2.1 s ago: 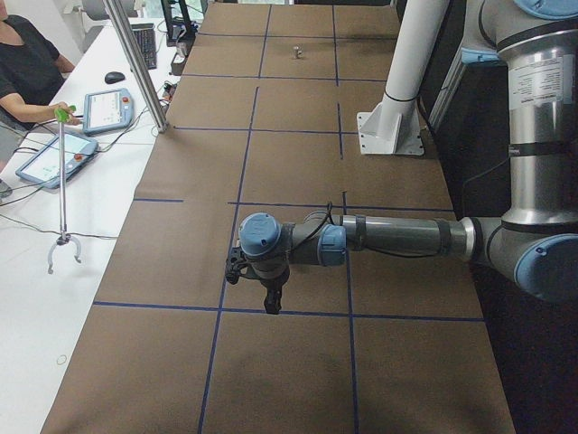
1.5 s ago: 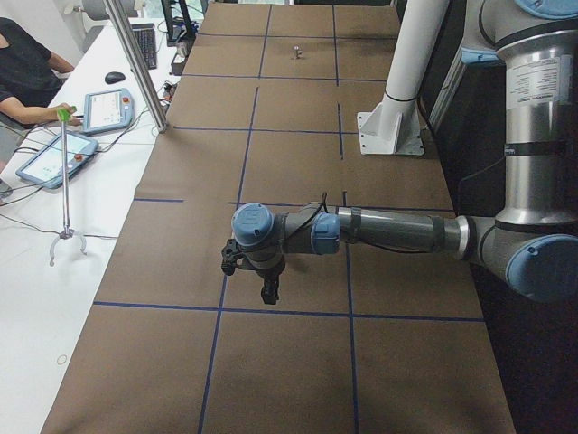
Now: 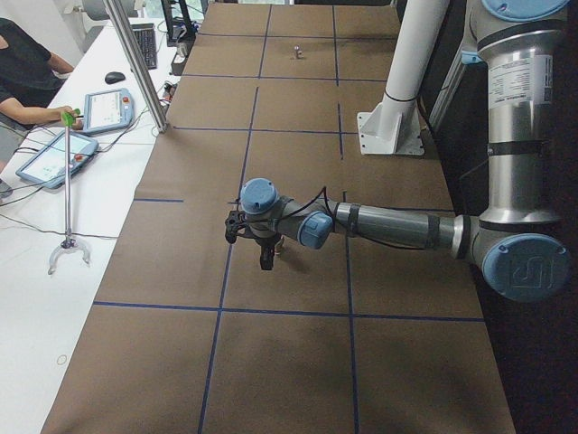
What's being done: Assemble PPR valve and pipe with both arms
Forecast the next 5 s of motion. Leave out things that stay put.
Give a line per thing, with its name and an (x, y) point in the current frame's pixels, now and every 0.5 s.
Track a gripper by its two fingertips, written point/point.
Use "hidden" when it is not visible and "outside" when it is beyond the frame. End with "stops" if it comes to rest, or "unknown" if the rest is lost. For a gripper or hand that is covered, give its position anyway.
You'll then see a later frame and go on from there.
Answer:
white PPR pipe with brass fitting: (278, 242) (278, 242) (278, 242) (278, 242) (276, 220) (274, 196) (274, 171) (286, 143) (296, 119) stops
robot's left gripper: (270, 265)/(274, 238) (275, 248)/(275, 224) (276, 247)/(277, 224) (277, 247)/(277, 226) (277, 241)/(277, 231) (270, 224)/(271, 215) (274, 168)/(274, 159) (296, 122)/(295, 116) (297, 116)/(297, 111) (294, 120)/(294, 114) (293, 120)/(293, 115)

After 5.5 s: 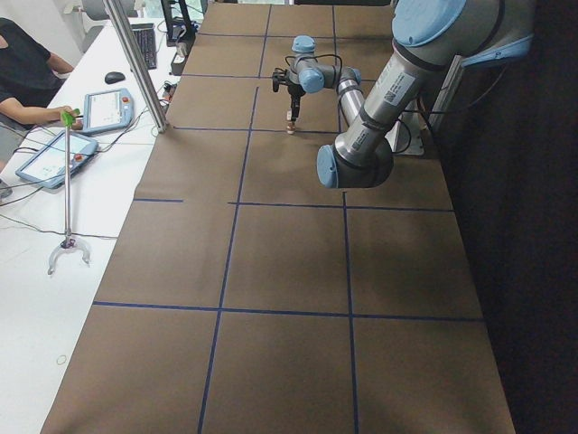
small metal valve: hidden hidden hidden hidden hidden hidden hidden (294, 52) (293, 64) (291, 79) (291, 88)
robot's left gripper: (294, 121)/(293, 109) (294, 114)/(294, 100) (292, 111)/(292, 96) (291, 112)/(291, 97) (292, 114)/(291, 99) (292, 115)/(292, 100) (292, 115)/(292, 100) (292, 115)/(292, 99) (293, 118)/(293, 102) (295, 131)/(295, 115) (298, 135)/(298, 119)
robot's right gripper: (300, 6)/(297, 1) (301, 11)/(297, 7) (298, 29)/(295, 24) (299, 46)/(298, 39) (300, 54)/(298, 47) (299, 57)/(298, 50) (299, 57)/(298, 53) (296, 55)/(296, 53) (290, 67)/(290, 66) (290, 93)/(291, 91) (290, 105)/(292, 103)

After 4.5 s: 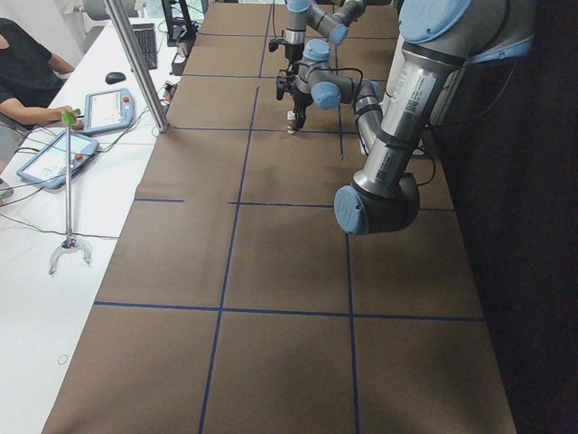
small metal valve: (291, 78) (291, 88) (291, 98) (291, 105) (291, 108) (291, 109) (291, 109) (291, 109) (291, 109) hidden hidden
robot's left gripper: (295, 130)/(295, 114) (297, 135)/(298, 119) (298, 135)/(298, 118) (298, 134)/(298, 118) (298, 134)/(298, 117) (298, 133)/(298, 117) (298, 134)/(298, 117) (298, 134)/(298, 117) (296, 143)/(297, 127) (290, 166)/(294, 148) (283, 199)/(292, 178)
robot's right gripper: (290, 91)/(291, 89) (290, 105)/(292, 103) (291, 108)/(294, 105) (290, 108)/(293, 106) (291, 110)/(293, 108) (292, 112)/(294, 109) (291, 113)/(295, 109) (290, 113)/(295, 107) (290, 92)/(297, 86) (295, 61)/(301, 55) (294, 31)/(295, 24)

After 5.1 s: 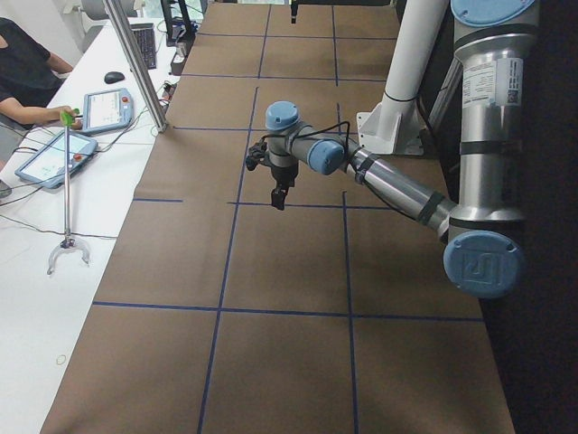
robot's left gripper: (281, 210)/(291, 189) (268, 259)/(282, 233) (273, 304)/(285, 273) (276, 306)/(282, 274) (278, 309)/(283, 276) (277, 305)/(281, 272) (279, 299)/(283, 267) (286, 309)/(291, 277) stops
robot's right gripper: (295, 24)/(295, 17) (299, 7)/outside outside stops

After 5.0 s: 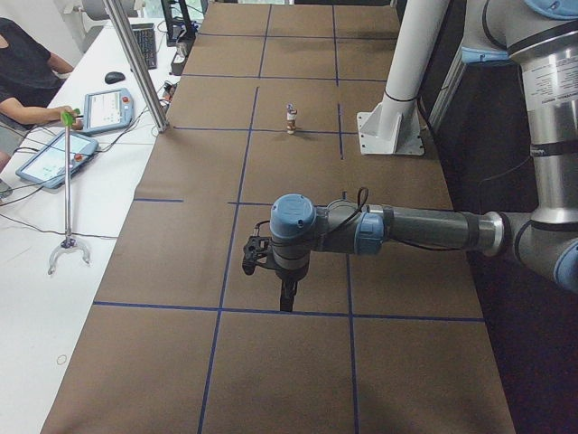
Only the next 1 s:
robot's left gripper: (288, 306)/(293, 274) (277, 299)/(283, 268) (267, 297)/(274, 266)

